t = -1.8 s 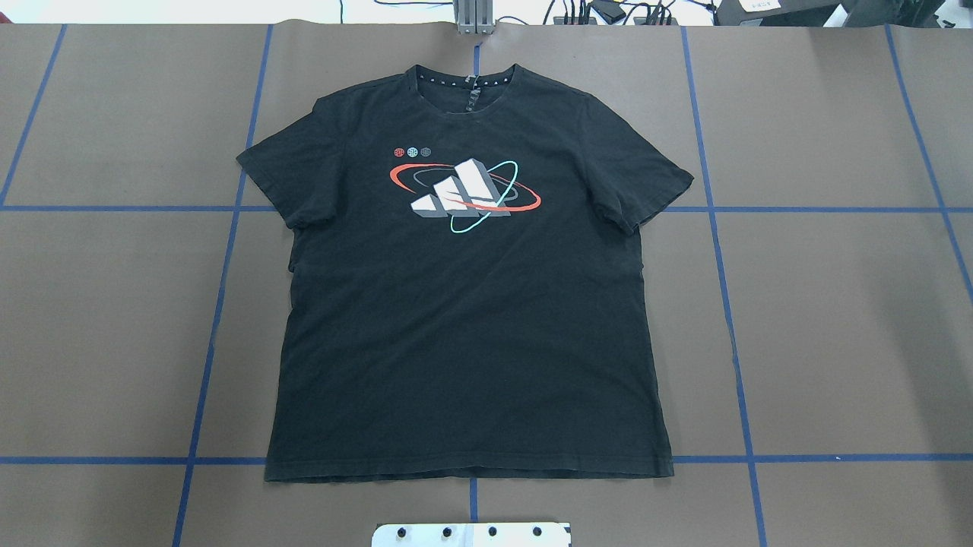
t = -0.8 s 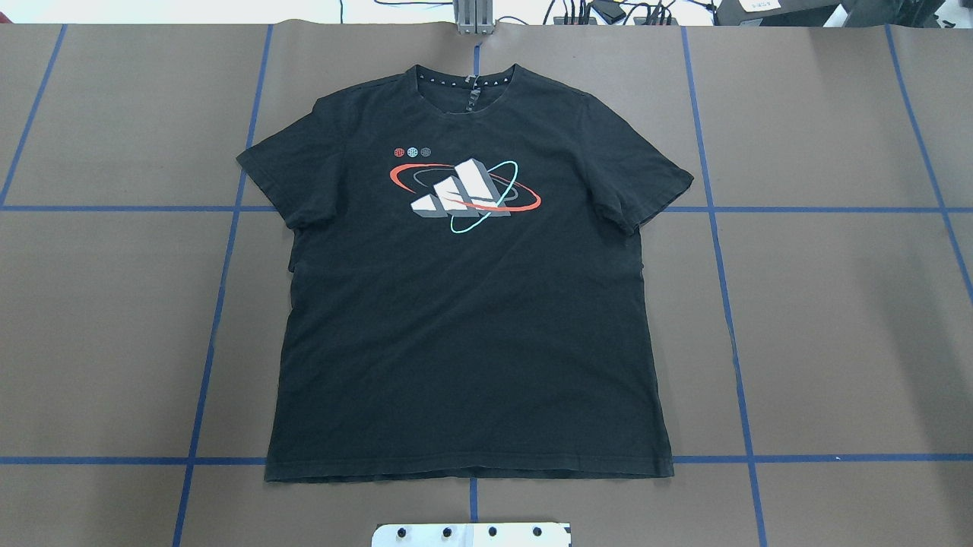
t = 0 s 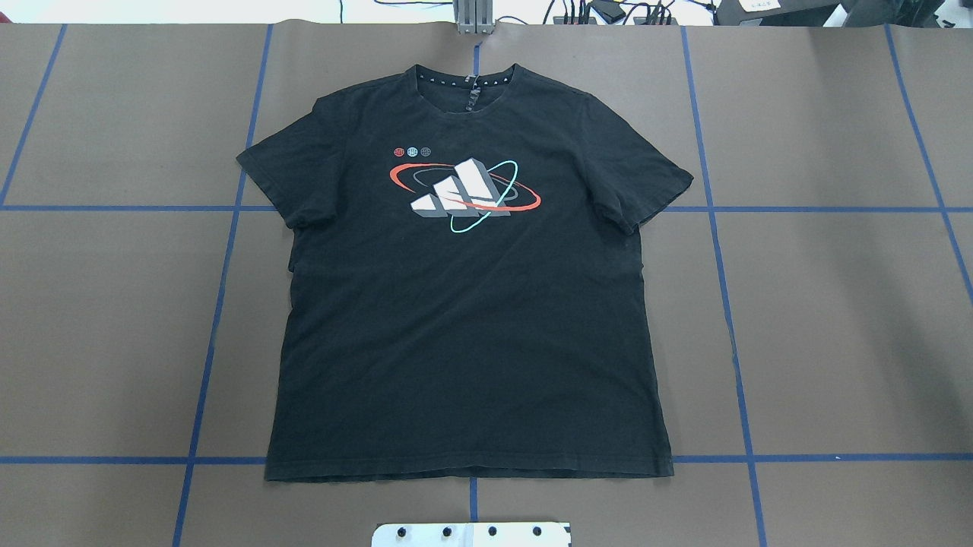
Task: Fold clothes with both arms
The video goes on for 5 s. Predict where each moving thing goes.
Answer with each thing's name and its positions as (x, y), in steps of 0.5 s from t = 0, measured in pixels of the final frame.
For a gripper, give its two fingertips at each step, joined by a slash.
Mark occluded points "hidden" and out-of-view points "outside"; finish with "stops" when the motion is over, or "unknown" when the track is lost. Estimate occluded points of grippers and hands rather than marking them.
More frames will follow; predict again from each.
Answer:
robot's left gripper: outside outside outside outside/(1, 114) stops
robot's right gripper: outside (874, 161)/(925, 143) (767, 136)/(822, 130) (697, 144)/(747, 144) (672, 167)/(716, 165) (673, 176)/(704, 173) (676, 177)/(697, 174) (681, 177)/(690, 175) (696, 166)/(696, 166) (726, 162)/(726, 162) (713, 149)/(713, 149)

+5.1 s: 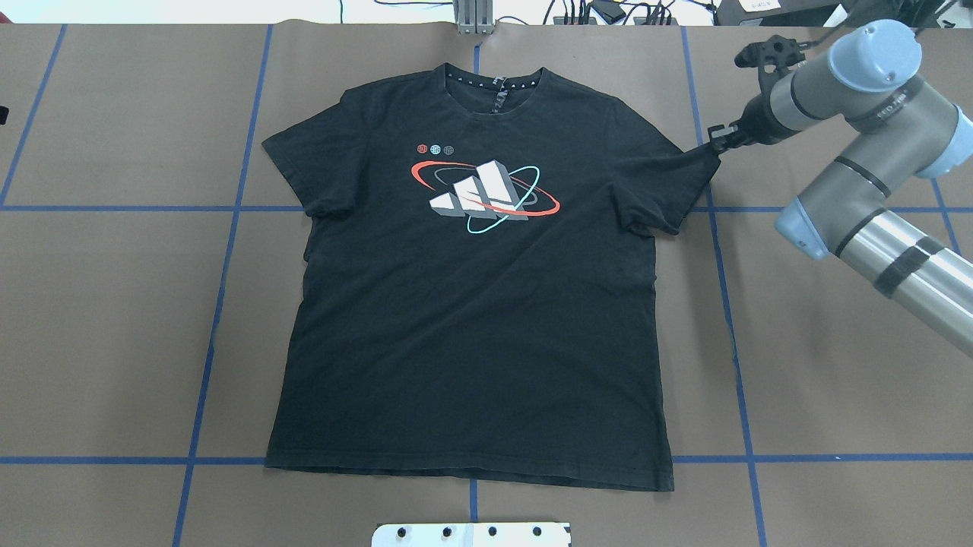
robot's left gripper: outside/(6, 117) outside/(7, 115) outside/(7, 115) outside/(7, 115) outside/(7, 114) outside/(12, 115) (35, 77)/(83, 90) (106, 53)/(158, 59) (198, 107)/(247, 108) (238, 129)/(283, 127) (254, 139)/(291, 137)
robot's right gripper: (705, 144)/(706, 144) (626, 126)/(627, 126) (554, 128)/(554, 128) (531, 128)/(531, 128) (529, 125)/(530, 125) (519, 122)/(541, 123) (517, 106)/(571, 104) (606, 110)/(662, 99) (676, 127)/(730, 113) (682, 130)/(736, 116) (682, 131)/(737, 118)

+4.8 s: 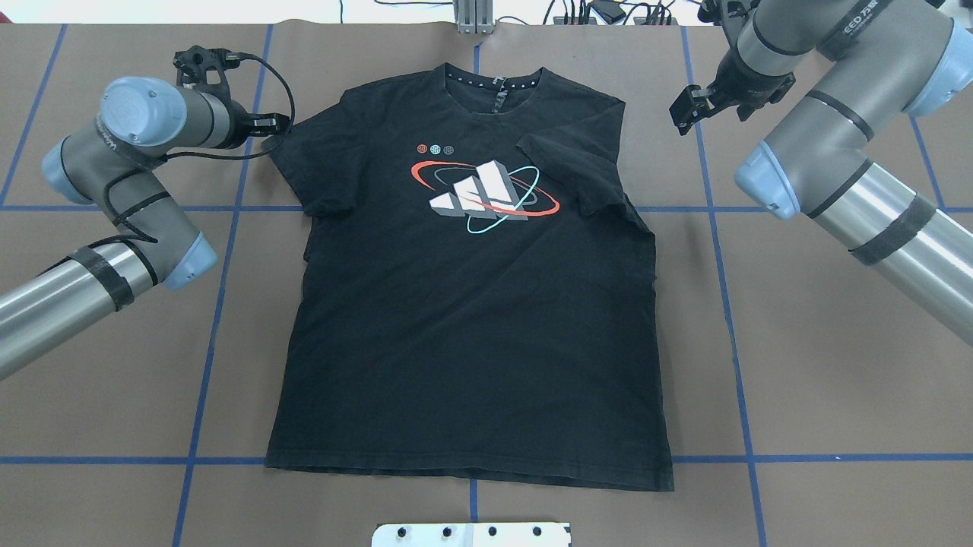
robot's left gripper: (247, 133)/(287, 131) (259, 143)/(292, 142) (264, 142)/(287, 142) (273, 137)/(274, 137) (260, 123)/(261, 123) (280, 111)/(281, 111) (364, 124)/(364, 123) (422, 137)/(423, 136) (429, 131)/(431, 130) (413, 134)/(456, 121) (350, 177)/(403, 169)
robot's right gripper: (682, 131)/(737, 117) (682, 132)/(737, 119) (681, 134)/(735, 121) (679, 137)/(733, 123) (677, 136)/(732, 122) (676, 137)/(731, 123) (676, 137)/(730, 124) (676, 138)/(730, 124) (675, 138)/(730, 125) (673, 139)/(728, 127) (656, 172)/(713, 165)

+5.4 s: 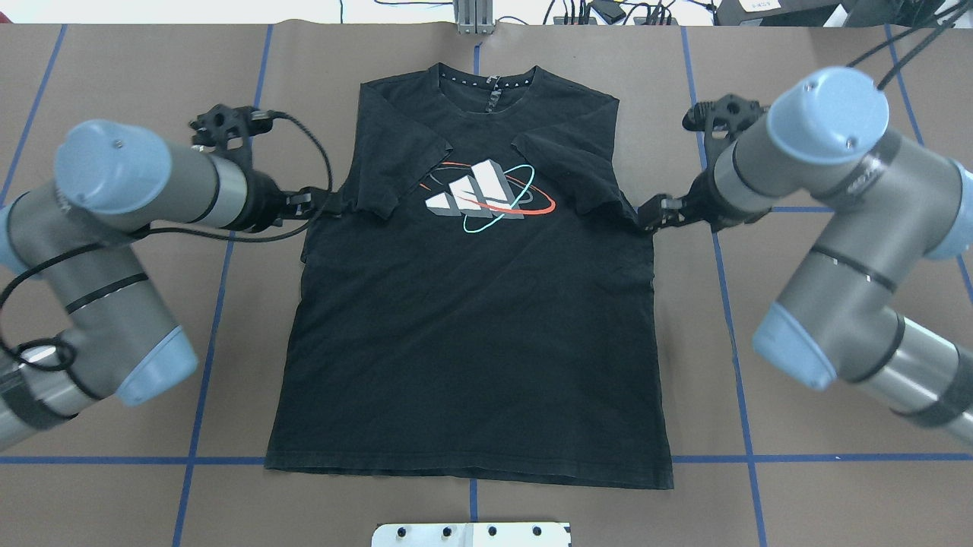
robot's left gripper: (288, 219)/(342, 213) (251, 308)/(305, 307) (257, 404)/(312, 400) (224, 451)/(277, 449) (245, 455)/(295, 453) (273, 454)/(291, 453) (274, 454)/(288, 453) (281, 454)/(281, 454) stops
robot's right gripper: (650, 229)/(709, 226) (647, 328)/(710, 328) (646, 407)/(712, 407) (639, 430)/(704, 429) (645, 434)/(709, 432) (645, 434)/(709, 432) (646, 435)/(710, 433) (648, 439)/(712, 436) (649, 448)/(711, 443) (648, 457)/(705, 451) (649, 468)/(692, 463)

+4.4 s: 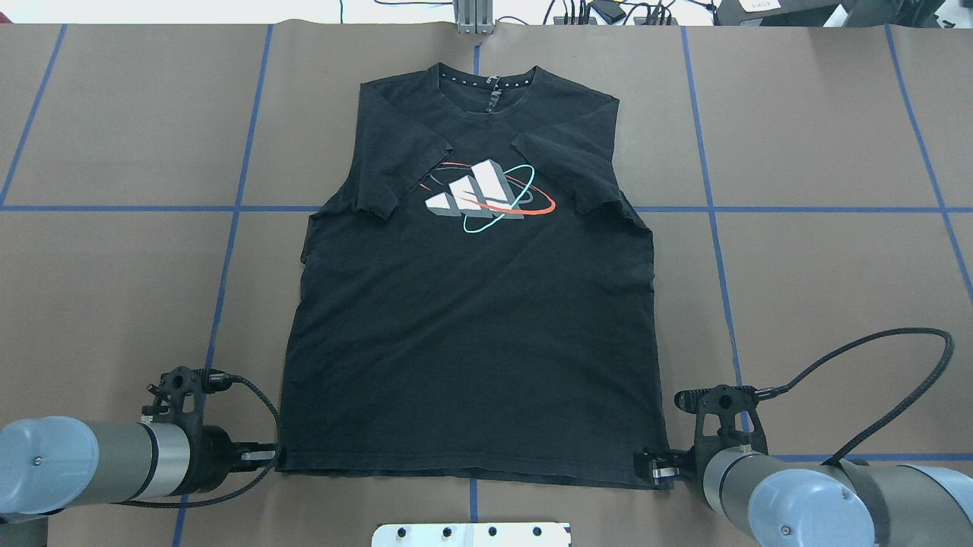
black printed T-shirt: (479, 290) (479, 290) (479, 290) (479, 290) (479, 290) (479, 290) (480, 322) (480, 340) (480, 358) (482, 328) (481, 295)
robot's left gripper: (285, 455)/(285, 455) (287, 456)/(287, 456) (287, 456)/(287, 456) (286, 456)/(286, 456) (286, 456)/(286, 456) (290, 459)/(291, 459) (267, 517)/(268, 517) outside (244, 505)/(244, 505) (270, 369)/(270, 369) (290, 261)/(290, 260)
robot's right gripper: (648, 454)/(707, 449) (650, 466)/(693, 461) (650, 474)/(688, 469) (656, 481)/(680, 477) (660, 481)/(664, 480) (661, 476)/(663, 476) (699, 525)/(701, 525) outside (734, 506)/(736, 506) (709, 388)/(711, 388) (705, 323)/(706, 323)

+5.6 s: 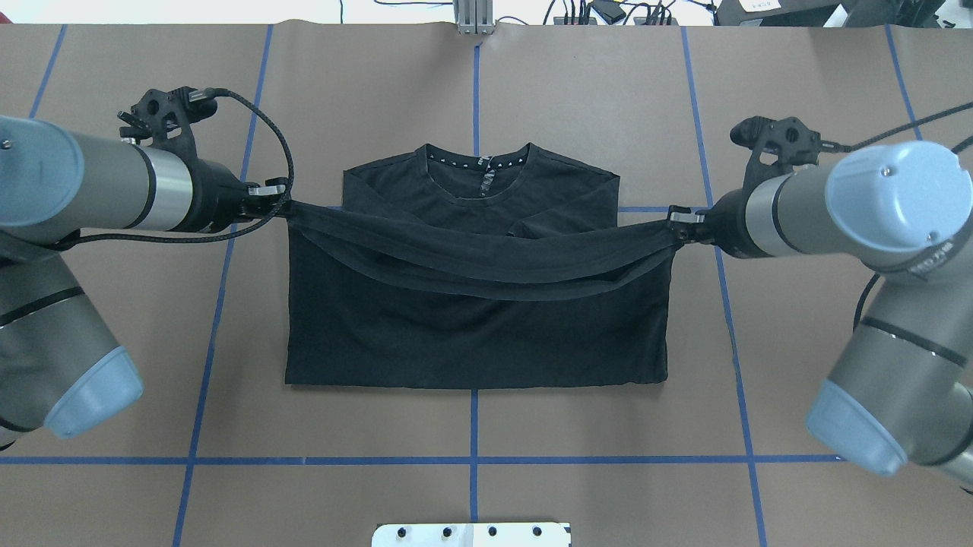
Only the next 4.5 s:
black printed T-shirt: (479, 275) (479, 269) (479, 264) (479, 255) stops
robot's left gripper: (292, 209)/(292, 209) (296, 196)/(296, 196) (313, 169)/(313, 169) (312, 161)/(312, 161) (319, 162)/(319, 162) (320, 162)/(320, 162) (315, 162)/(324, 161) (309, 153)/(339, 148) (290, 176)/(339, 168) (281, 261)/(328, 257)
robot's right gripper: (680, 236)/(682, 237) (666, 198)/(667, 199) (655, 182)/(657, 182) (652, 170)/(653, 170) (650, 166)/(652, 166) (652, 167)/(654, 167) (656, 170)/(657, 170) (653, 151)/(664, 153) (640, 137)/(689, 140) (640, 138)/(695, 139)

